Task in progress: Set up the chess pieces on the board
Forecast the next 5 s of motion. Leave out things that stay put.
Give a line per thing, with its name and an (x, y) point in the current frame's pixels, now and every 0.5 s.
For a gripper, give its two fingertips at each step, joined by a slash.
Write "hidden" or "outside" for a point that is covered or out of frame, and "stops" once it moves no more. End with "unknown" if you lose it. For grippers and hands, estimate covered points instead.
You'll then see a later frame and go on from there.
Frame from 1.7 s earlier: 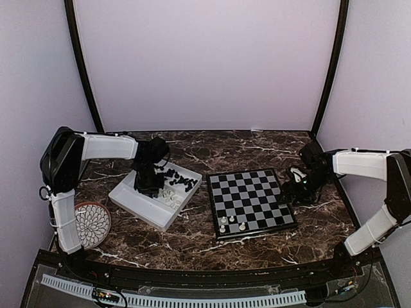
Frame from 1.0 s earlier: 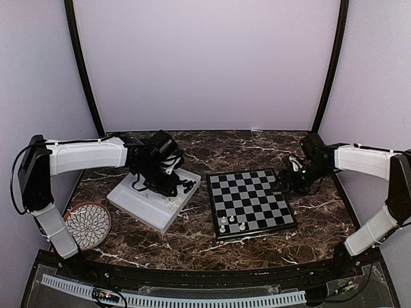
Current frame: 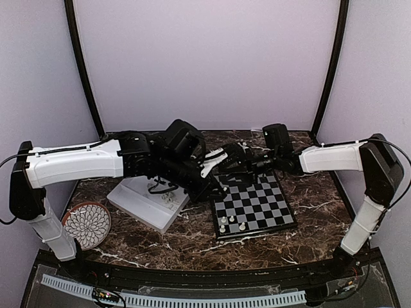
white chess pawn: (225, 189) (223, 186) (222, 184) hidden hidden (239, 186) (255, 203) hidden (243, 219) stops
robot's left gripper: (222, 193)/(224, 196) (220, 191)/(222, 195) (220, 188)/(222, 191) (220, 186)/(222, 189) (219, 186)/(222, 190) (202, 183)/(211, 193) (190, 173)/(201, 182) (184, 172)/(197, 179) (183, 172)/(196, 178) (181, 173)/(194, 180) (180, 174)/(193, 181)
robot's right gripper: (220, 171)/(223, 182) (224, 169)/(225, 179) (221, 177)/(223, 185) (222, 180)/(223, 185) (222, 184)/(222, 185) (233, 183)/(233, 183) (256, 201)/(257, 200) (248, 211)/(248, 210) (243, 216)/(244, 215) (241, 218)/(242, 216) (240, 218)/(243, 215)

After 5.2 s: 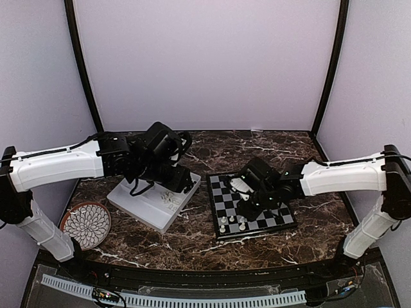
small white chess piece: (146, 194) hidden (146, 194) (146, 194) (146, 194) (148, 195) (151, 196) (155, 186) (163, 162) (182, 150) (188, 145)
robot's left gripper: (176, 174)/(189, 180) (156, 194)/(167, 196) (145, 189)/(155, 188) (144, 185)/(154, 185) (143, 193)/(152, 193) (150, 197)/(155, 196) (150, 198)/(156, 197) (149, 196)/(154, 196) (163, 160)/(167, 158) (182, 146)/(185, 142) (187, 145)/(189, 140)
robot's right gripper: (238, 212)/(242, 208) (238, 200)/(243, 195) (240, 201)/(245, 197) (243, 203)/(248, 199) (245, 205)/(249, 201) (245, 207)/(250, 202) (245, 207)/(250, 203) (243, 207)/(248, 203) (226, 166)/(232, 162) (196, 145)/(204, 145) (188, 144)/(195, 145)

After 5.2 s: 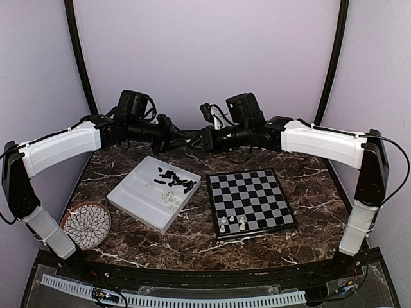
small white chess piece: (188, 141) (189, 139) (207, 151) (254, 186) (269, 202) (280, 214) (280, 217) (281, 219) stops
robot's left gripper: (188, 142)/(190, 138) (189, 141)/(191, 137) (174, 143)/(182, 132) (158, 144)/(167, 135) (158, 146)/(167, 138) (151, 156)/(160, 148) (150, 161)/(158, 153) stops
robot's right gripper: (188, 146)/(193, 147) (189, 145)/(190, 146) (209, 158)/(210, 158) (264, 198)/(266, 197) (285, 213)/(287, 212) (284, 219)/(285, 218) (285, 222)/(286, 221) stops

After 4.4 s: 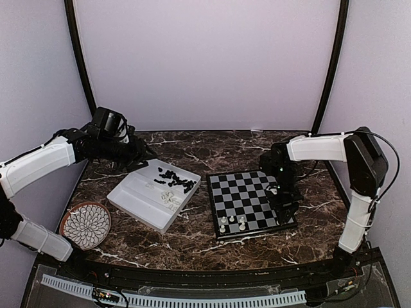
robot's left gripper: (148, 164)/(156, 156) (148, 163)/(157, 156) (149, 164)/(157, 156) (147, 166)/(156, 160) (146, 190)/(156, 189) (162, 191)/(170, 193) (147, 182)/(156, 184) (146, 178)/(154, 180) (147, 180)/(156, 183) (146, 180)/(156, 183) (148, 185)/(158, 188)
robot's right gripper: (281, 223)/(286, 222) (282, 222)/(284, 222) (283, 221)/(284, 220) (277, 212)/(283, 210) (272, 176)/(276, 176) (271, 182)/(275, 181) (272, 185)/(275, 184) (274, 187)/(278, 186) stops

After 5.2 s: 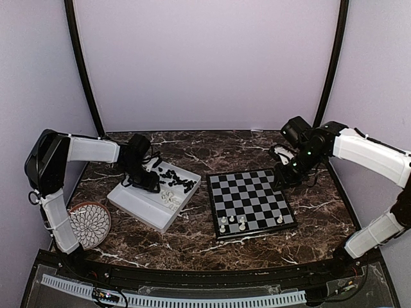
white chess knight: hidden hidden (153, 187) hidden hidden hidden hidden hidden hidden hidden (234, 227)
robot's left gripper: (150, 188)/(159, 191) (148, 187)/(156, 189) (150, 179)/(158, 181) (148, 184)/(154, 185) (148, 188)/(152, 188) (149, 184)/(151, 184) (219, 193)/(220, 194) (238, 217)/(240, 218) (232, 221)/(233, 222) (232, 226)/(233, 227) (232, 226)/(233, 227)
robot's right gripper: (273, 189)/(277, 189) (271, 191)/(275, 190) (272, 193)/(276, 193) (272, 193)/(276, 193) (272, 193)/(275, 192) (272, 194)/(275, 193) (274, 194)/(277, 193) (276, 194)/(279, 193) (277, 195)/(280, 194) stops

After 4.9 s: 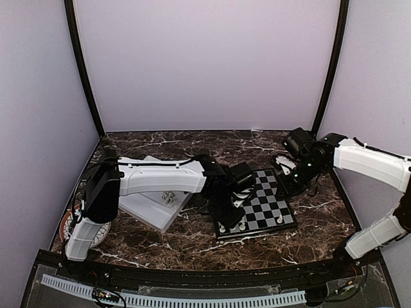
tall white chess piece: (165, 197) (165, 197) (165, 197) (165, 197) (165, 197) (165, 197) hidden hidden hidden (208, 182) (222, 180)
robot's left gripper: (232, 227)/(233, 227) (231, 226)/(235, 229) (228, 211)/(236, 216) (161, 175)/(168, 177) (161, 191)/(167, 192) (163, 200)/(168, 201) (167, 204)/(169, 205) (163, 203)/(165, 204) (172, 193)/(174, 193) (210, 190)/(211, 191) (225, 188)/(226, 189)
robot's right gripper: (277, 197)/(280, 196) (277, 197)/(281, 196) (277, 197)/(281, 196) (276, 196)/(279, 195) (274, 194)/(278, 193) (274, 194)/(277, 193) (273, 196)/(276, 195) (271, 195)/(275, 195) (258, 182)/(262, 182) (234, 165)/(241, 169) (224, 167)/(227, 173)

